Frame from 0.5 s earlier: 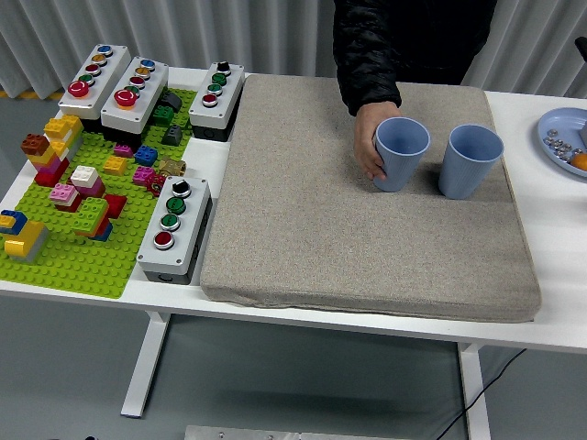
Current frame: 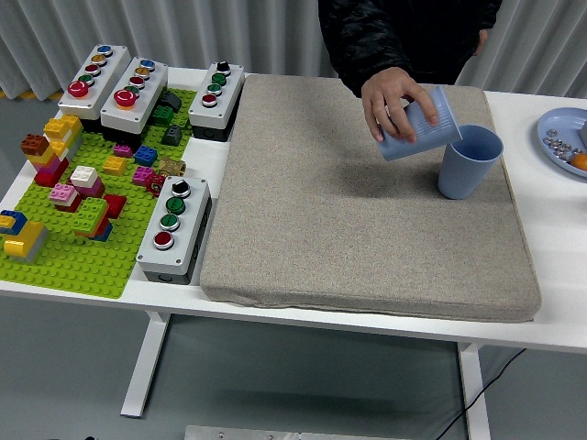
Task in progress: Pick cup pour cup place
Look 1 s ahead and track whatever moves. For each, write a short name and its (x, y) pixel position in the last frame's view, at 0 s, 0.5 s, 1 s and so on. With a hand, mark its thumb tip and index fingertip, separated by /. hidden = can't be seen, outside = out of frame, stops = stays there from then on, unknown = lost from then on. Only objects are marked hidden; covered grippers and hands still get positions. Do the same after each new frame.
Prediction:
light blue plastic cup: (420, 125) (439, 124) (454, 121)
human hand: (424, 97)/(435, 122) (448, 99)/(468, 123) (463, 99)/(490, 114)

